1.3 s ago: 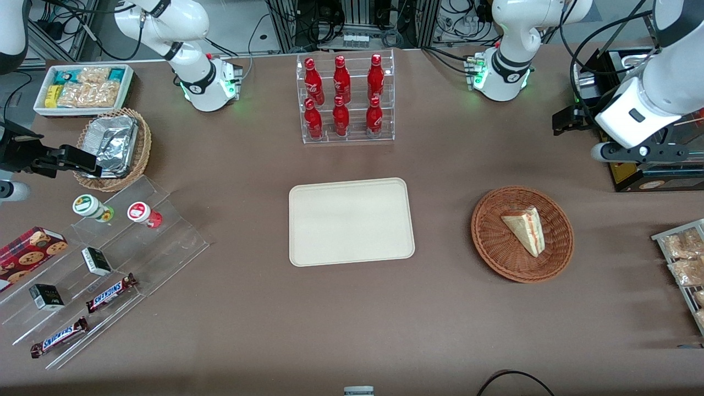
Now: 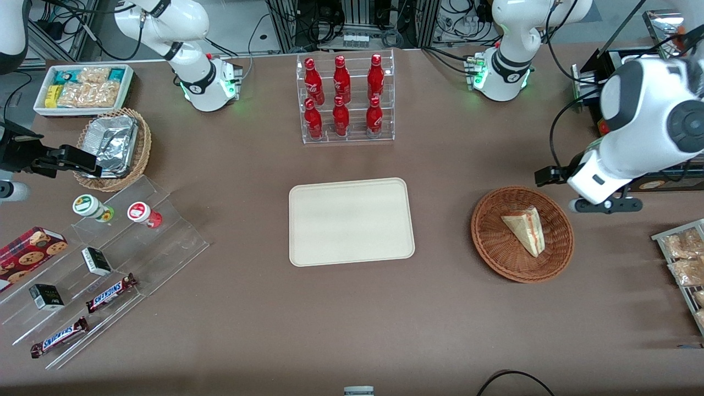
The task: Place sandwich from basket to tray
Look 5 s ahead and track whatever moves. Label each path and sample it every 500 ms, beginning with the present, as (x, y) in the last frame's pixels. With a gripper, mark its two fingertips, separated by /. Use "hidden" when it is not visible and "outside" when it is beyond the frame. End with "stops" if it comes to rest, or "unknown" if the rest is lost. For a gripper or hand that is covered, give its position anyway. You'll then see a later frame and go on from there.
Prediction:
triangular sandwich: (527, 229) (527, 229) (527, 229) (527, 229) (527, 229) (527, 229) (514, 227) (471, 222) (422, 219) (383, 219) (355, 219)
gripper: (540, 183)/(577, 182) (530, 199)/(564, 196) (525, 219)/(552, 204) (522, 225)/(546, 207) (516, 228)/(540, 212) (517, 223)/(529, 215) (519, 213)/(524, 211) (466, 203)/(471, 201) (409, 196)/(414, 195) (366, 198)/(371, 197) (351, 206)/(356, 205)

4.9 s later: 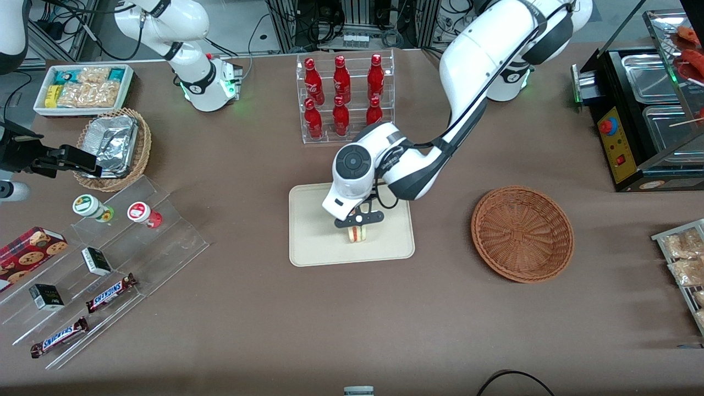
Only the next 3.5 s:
gripper: (352, 204)/(357, 204) (352, 207)/(356, 206) (344, 211)/(366, 207) (349, 213)/(381, 208) (399, 230)/(433, 224) (446, 230)/(482, 228) (478, 206)/(516, 207) (535, 165)/(577, 168)

